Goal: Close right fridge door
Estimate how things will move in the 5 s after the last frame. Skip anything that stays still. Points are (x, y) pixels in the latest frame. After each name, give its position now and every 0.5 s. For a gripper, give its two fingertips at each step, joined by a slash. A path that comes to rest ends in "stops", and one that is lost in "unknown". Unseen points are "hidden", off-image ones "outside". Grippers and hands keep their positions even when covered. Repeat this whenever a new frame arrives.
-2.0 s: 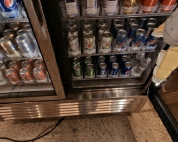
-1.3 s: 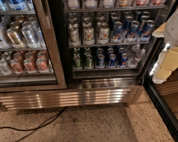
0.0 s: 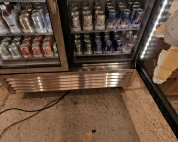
glass fridge door with steel frame: (161, 60) (156, 53) (150, 47) (135, 41) (99, 37) (89, 38) (100, 41) (75, 41) (73, 45) (73, 48) (73, 48)
robot gripper: (153, 34)/(157, 82) (153, 34)/(156, 82) (152, 34)/(156, 82) (152, 34)/(156, 82) (152, 34)/(155, 82) (152, 34)/(155, 82) (153, 34)/(156, 82) (152, 34)/(156, 82) (151, 34)/(155, 82) (148, 35)/(151, 81) (134, 38)/(136, 77)

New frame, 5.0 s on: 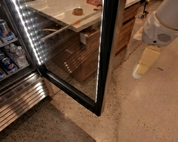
glass fridge door with steel frame: (73, 48) (73, 48) (73, 48) (73, 48) (73, 48) (73, 48) (73, 48) (80, 49) (101, 53) (94, 54) (110, 50)
robot gripper: (134, 38)/(136, 77) (120, 41)/(122, 74) (119, 44)/(121, 72) (118, 52)/(119, 64) (117, 55)/(118, 60) (117, 54)/(118, 58) (117, 54)/(118, 56) (112, 46)/(113, 48) (114, 47)/(115, 49) (115, 46)/(117, 48) (116, 47)/(117, 49)

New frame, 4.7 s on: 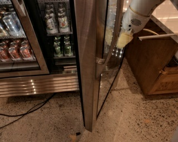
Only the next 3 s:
glass fridge door with steel frame: (100, 53) (115, 48) (122, 47) (122, 47) (123, 49) (124, 50) (123, 48)

